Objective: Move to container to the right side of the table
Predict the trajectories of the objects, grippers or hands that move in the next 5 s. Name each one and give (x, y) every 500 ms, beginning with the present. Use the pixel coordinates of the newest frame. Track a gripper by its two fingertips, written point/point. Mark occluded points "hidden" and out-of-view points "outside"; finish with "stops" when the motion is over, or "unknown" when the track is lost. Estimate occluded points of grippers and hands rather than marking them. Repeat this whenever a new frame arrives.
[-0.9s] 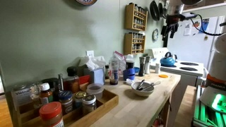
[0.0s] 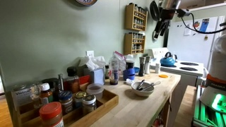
clear plastic container: (95, 91) (95, 91) (95, 91) (95, 91) (95, 91) (95, 91) (95, 91) (95, 91) (95, 91) (94, 90) (92, 86)
gripper: (161, 36)/(156, 38) (150, 37)/(147, 39) (145, 35)/(142, 38) (130, 53)/(130, 59) (125, 56)/(125, 62) (121, 63)/(117, 69) (112, 74)/(105, 78) (113, 74)/(102, 78) (108, 84)/(96, 85) (102, 86)/(98, 87) (100, 83)/(99, 83)

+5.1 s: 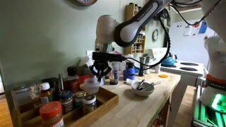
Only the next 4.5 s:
clear plastic container: (91, 85) (102, 77) (110, 78) (119, 75) (128, 70) (136, 68) (148, 68) (152, 67) (154, 69) (155, 71)
gripper: (99, 82)/(99, 82) (108, 69)/(108, 69) (119, 75)/(119, 75) (123, 71)/(123, 71) (138, 66)/(138, 66) (141, 65)/(140, 65) (156, 64)/(155, 64) (158, 63)/(157, 63) (162, 65)/(162, 65) (161, 69)/(160, 69)

